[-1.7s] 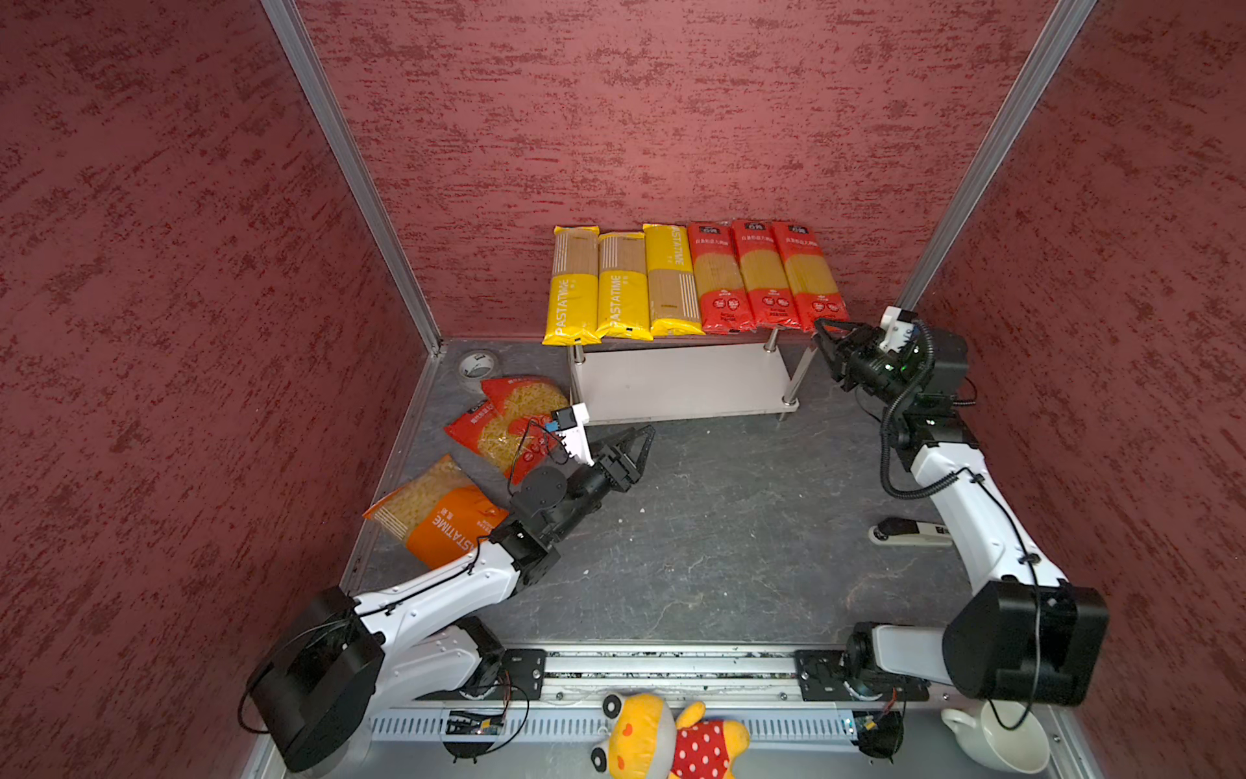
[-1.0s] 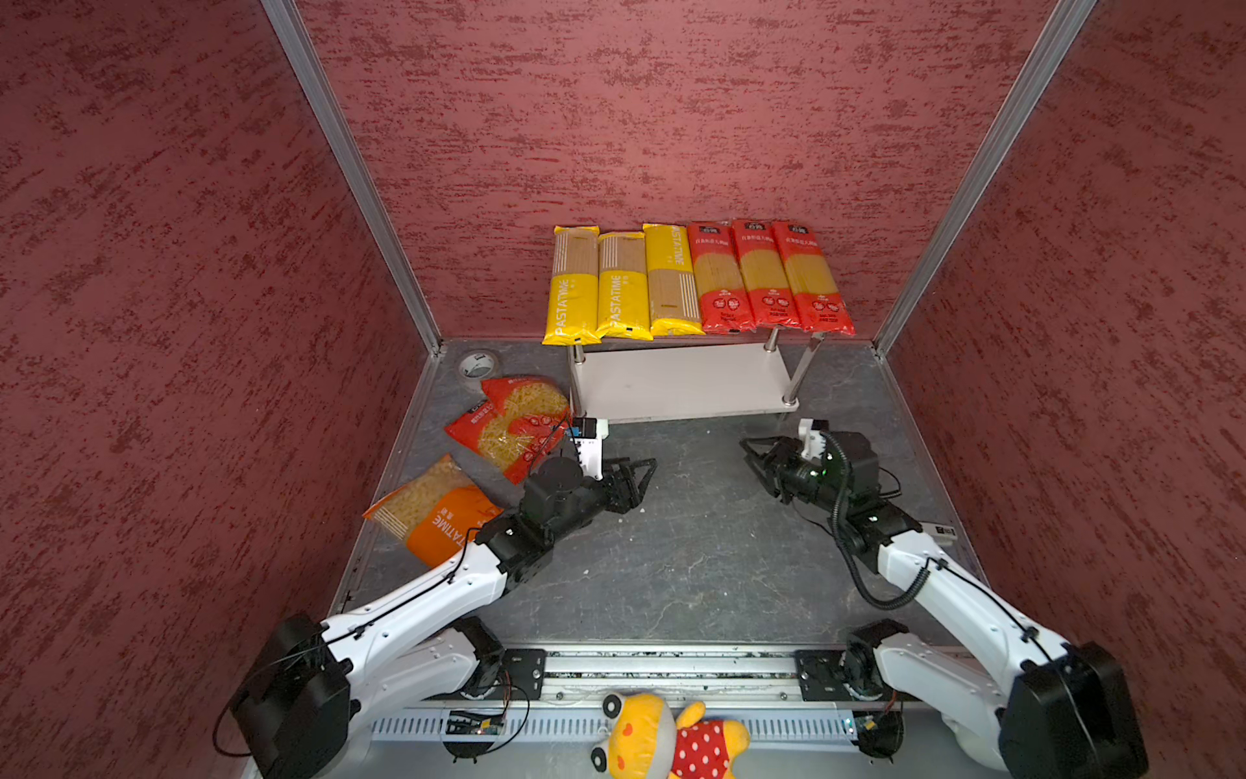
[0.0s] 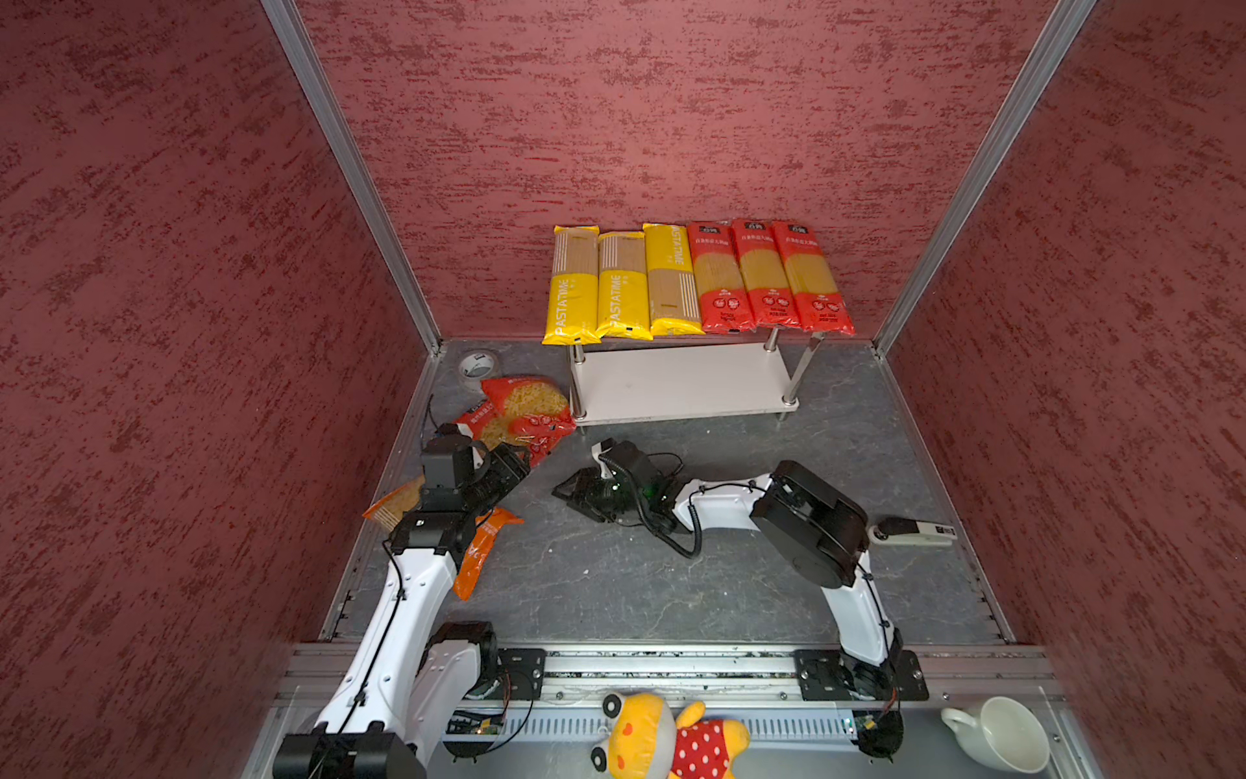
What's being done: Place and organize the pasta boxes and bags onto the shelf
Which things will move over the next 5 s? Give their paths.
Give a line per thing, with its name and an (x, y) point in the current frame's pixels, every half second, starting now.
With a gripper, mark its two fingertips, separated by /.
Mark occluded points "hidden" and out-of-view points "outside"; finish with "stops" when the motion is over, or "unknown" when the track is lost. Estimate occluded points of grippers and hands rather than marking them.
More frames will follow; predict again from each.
orange pasta bag: (442, 524) (442, 525) (442, 527) (440, 528) (451, 536) (504, 561) (634, 537) (649, 536) (657, 534) (656, 523) (654, 515)
robot's left gripper: (506, 471)/(527, 451) (495, 460)/(523, 443) (514, 457)/(545, 444) (527, 457)/(557, 447) (524, 458)/(554, 448) (523, 450)/(553, 438) (581, 475)/(612, 468) (559, 528)/(591, 514) (592, 558)/(618, 542) (632, 475)/(654, 461) (600, 507)/(626, 495)
robot's right gripper: (557, 488)/(569, 499) (506, 499)/(520, 509) (489, 512)/(506, 522) (487, 532)/(505, 542) (481, 546)/(484, 548) (566, 543)/(568, 545) (692, 512)/(698, 517) (718, 523)/(740, 532) (677, 491)/(700, 498) (675, 525)/(694, 535) (702, 500)/(719, 515)

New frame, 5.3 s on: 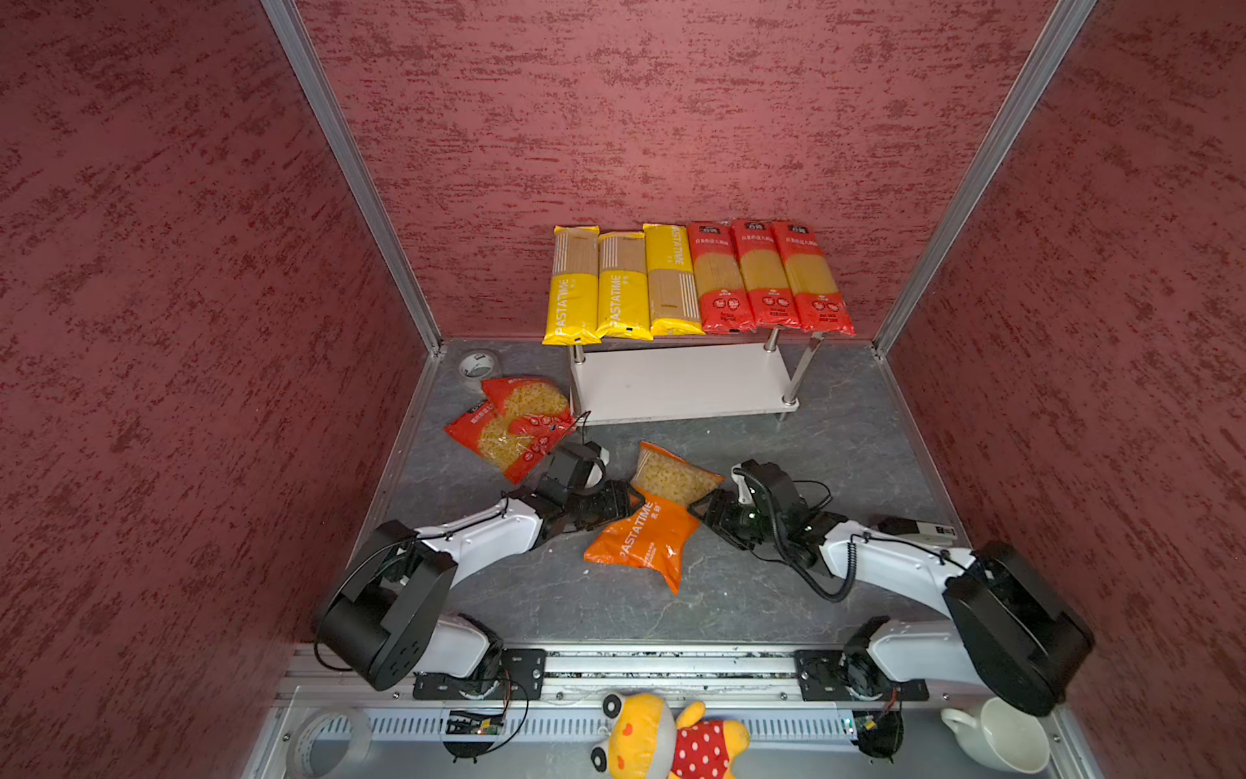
orange pasta bag: (654, 514) (659, 512) (666, 505) (676, 494) (688, 506) (694, 518) (695, 518) (697, 510) (673, 452) (649, 401) (630, 391)
robot's left gripper: (620, 511)/(644, 502) (636, 511)/(647, 507) (644, 501)/(648, 500) (630, 466)/(638, 464) (630, 497)/(650, 492) (651, 533)/(680, 529) (662, 525)/(676, 522) (671, 515)/(676, 514) (646, 450)/(650, 450) (603, 419)/(625, 418) (567, 462)/(591, 459)
robot's right gripper: (688, 510)/(707, 525) (671, 514)/(678, 519) (675, 506)/(677, 507) (676, 477)/(676, 477) (704, 494)/(704, 494) (720, 497)/(742, 505) (698, 510)/(713, 517) (701, 502)/(702, 503) (680, 440)/(680, 440) (662, 383)/(662, 383) (634, 367)/(634, 367)

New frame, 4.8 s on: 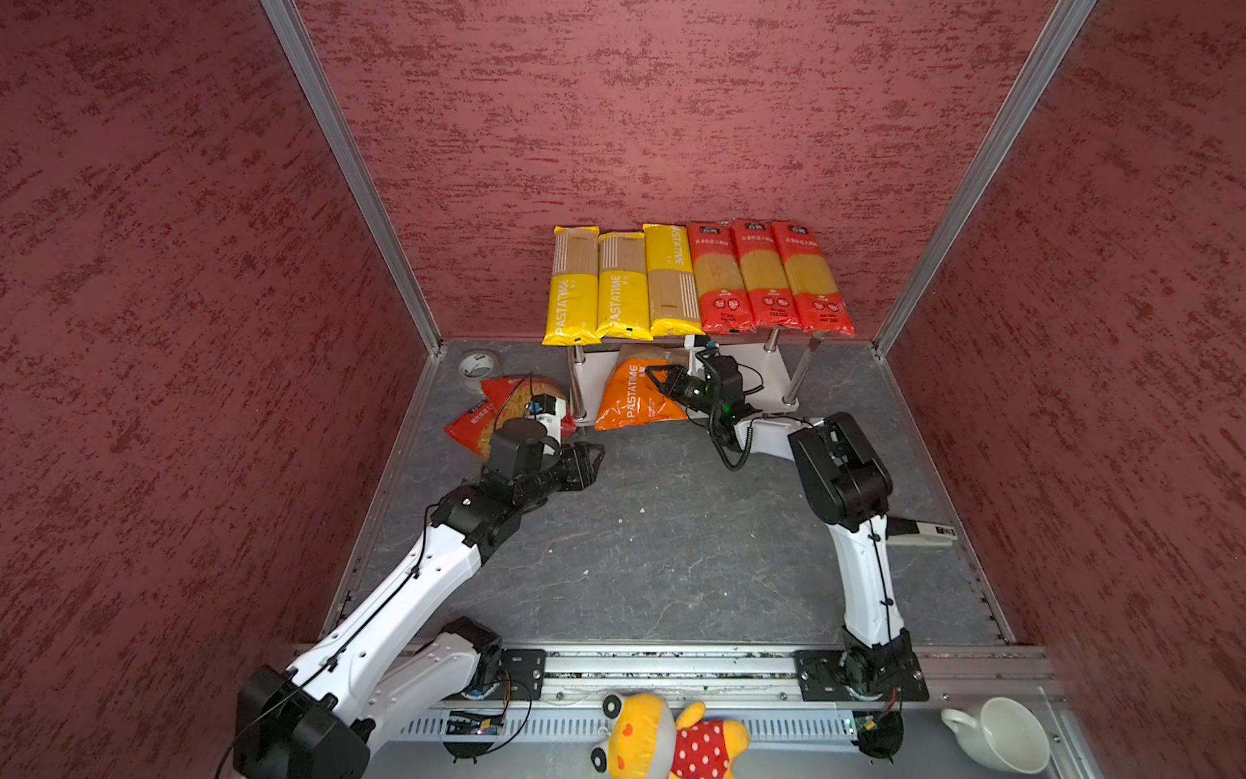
red pasta bag: (500, 436) (500, 436) (500, 436) (502, 436) (505, 437) (506, 438) (527, 461) (576, 500) (594, 508) stops
red pasta bag: (528, 405) (528, 405) (528, 405) (528, 405) (528, 405) (528, 405) (519, 420) (502, 443) stops
robot's left gripper: (580, 452)/(603, 450) (557, 470)/(581, 466) (556, 473)/(585, 467) (507, 467)/(532, 444) (499, 442)/(520, 419) (523, 433)/(530, 424) (529, 456)/(530, 456) (584, 536)/(584, 536) (605, 544)/(626, 536) (540, 508)/(566, 489) (557, 547)/(580, 527)
robot's right gripper: (648, 368)/(648, 368) (619, 365)/(627, 372) (647, 381)/(668, 397) (707, 425)/(747, 438) (720, 457)/(744, 471) (685, 471)/(705, 483) (672, 478)/(691, 490) (658, 480)/(676, 491) (655, 478)/(673, 488) (646, 482)/(665, 491) (604, 492)/(626, 494)

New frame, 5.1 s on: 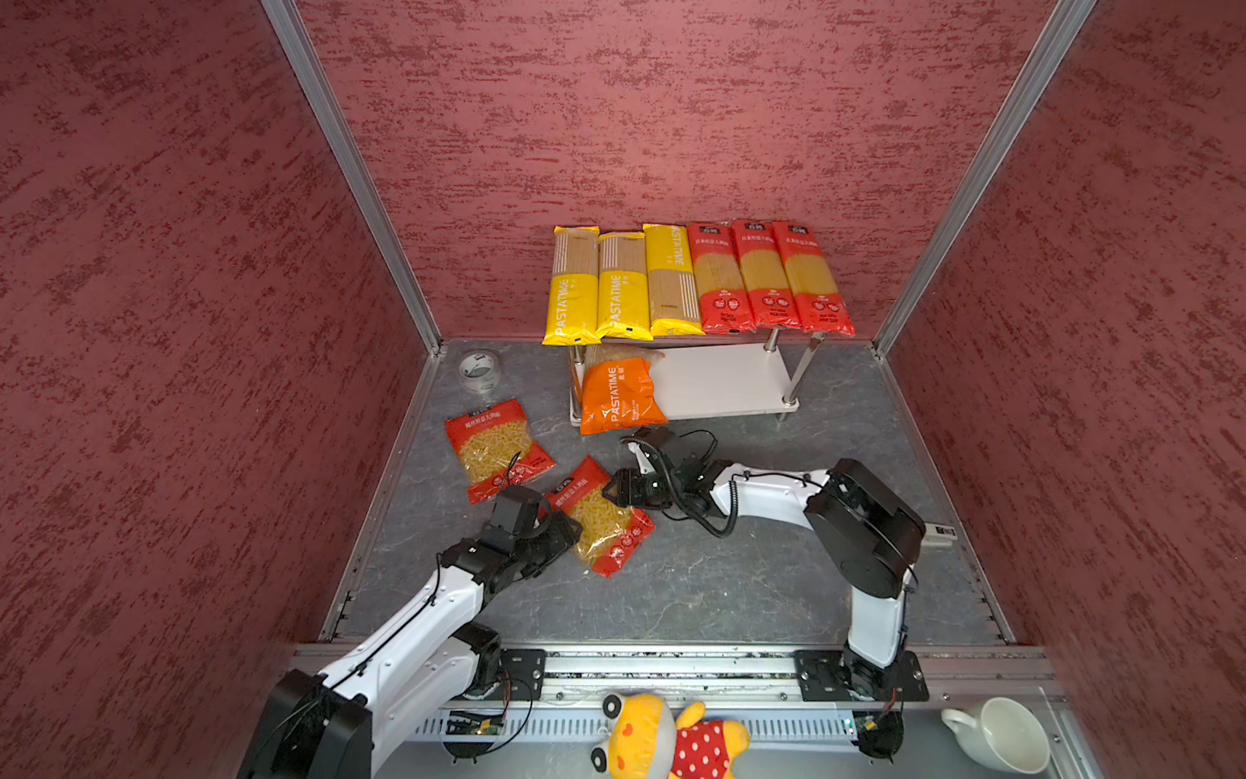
red pasta bag: (600, 516) (620, 520) (637, 524) (641, 523) (648, 521) (656, 516) (680, 460) (689, 405) (685, 384) stops
robot's left gripper: (558, 548)/(581, 529) (599, 523)/(621, 510) (584, 505)/(605, 489) (602, 531)/(623, 518) (622, 531)/(632, 526) (634, 518)/(638, 516) (664, 457)/(666, 457) (670, 392)/(672, 391) (672, 379)/(675, 378) (665, 378)/(682, 376) (662, 404)/(685, 404)
robot's right gripper: (603, 495)/(626, 497) (636, 535)/(658, 540) (663, 521)/(688, 532) (663, 526)/(688, 543) (663, 522)/(675, 530) (671, 514)/(674, 516) (698, 468)/(701, 469) (706, 394)/(708, 394) (703, 373)/(709, 375) (704, 366)/(718, 372) (696, 365)/(710, 370)

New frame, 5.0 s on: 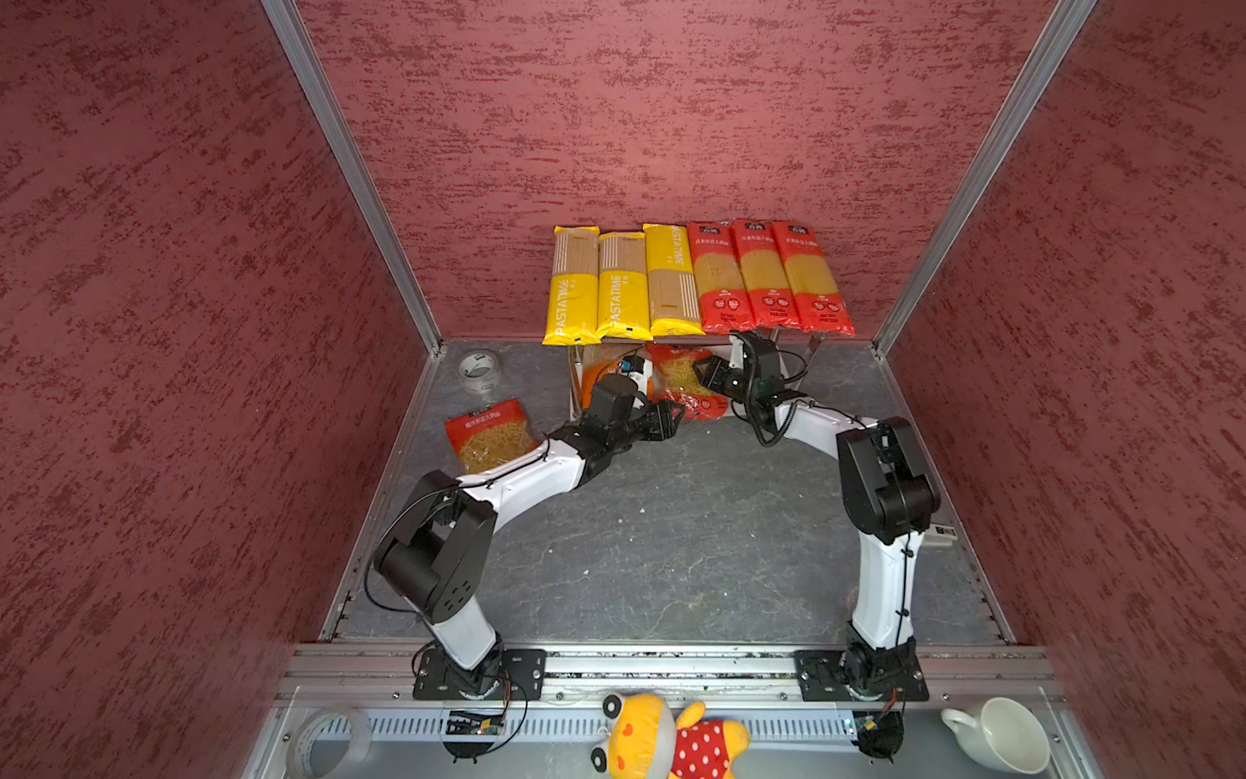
red pasta bag: (498, 448) (498, 448) (498, 448) (498, 448) (498, 448) (498, 448) (498, 448) (498, 448) (502, 450) (549, 488) (617, 541)
robot's left gripper: (659, 408)/(682, 408) (625, 425)/(651, 426) (564, 453)/(593, 449) (504, 470)/(534, 455) (463, 488)/(489, 461) (464, 505)/(486, 475) (490, 499)/(514, 473) (500, 484)/(527, 461) (500, 478)/(532, 459) (502, 478)/(536, 461) (531, 497)/(563, 483)
robot's right gripper: (694, 363)/(708, 369) (687, 366)/(708, 374) (706, 383)/(730, 393) (691, 434)/(714, 444) (647, 470)/(674, 476) (565, 496)/(588, 495) (551, 482)/(572, 488) (538, 456)/(552, 465) (543, 465)/(545, 467) (594, 499)/(595, 500) (667, 555)/(669, 557)

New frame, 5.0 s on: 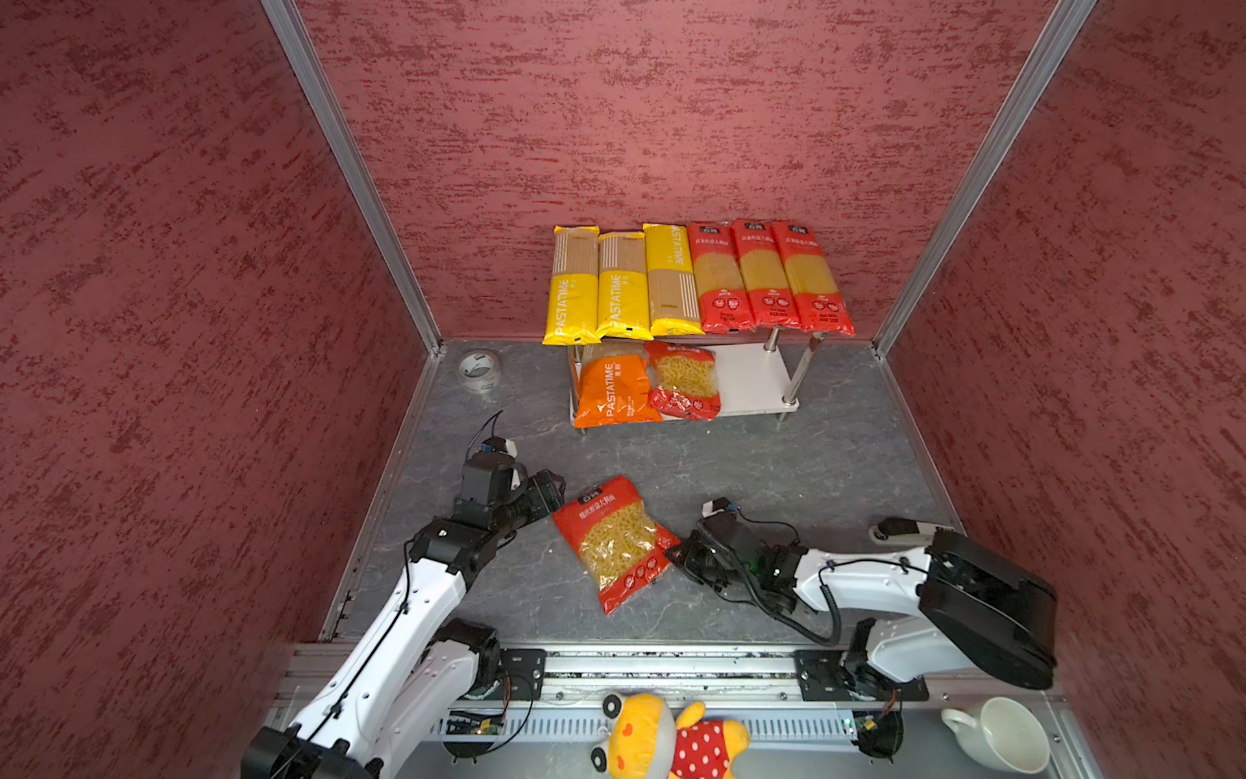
red pasta bag: (617, 541) (620, 541) (622, 542) (628, 541) (630, 538) (630, 534) (641, 525) (669, 498) (713, 438) (738, 385) (743, 379)
robot's left gripper: (531, 497)/(563, 483) (554, 545)/(586, 531) (578, 548)/(607, 533) (609, 519)/(638, 511) (567, 518)/(595, 506) (599, 545)/(623, 539) (621, 536)/(626, 535) (655, 497)/(656, 497) (702, 435)/(703, 436) (724, 378)/(724, 378) (732, 375)/(732, 375)
robot's right gripper: (667, 555)/(669, 557) (683, 508)/(704, 517) (613, 504)/(634, 511) (637, 509)/(653, 521) (671, 506)/(692, 521) (635, 531)/(652, 539) (649, 531)/(651, 532) (683, 497)/(684, 497) (731, 437)/(733, 436) (749, 373)/(750, 373) (751, 358)/(773, 361)

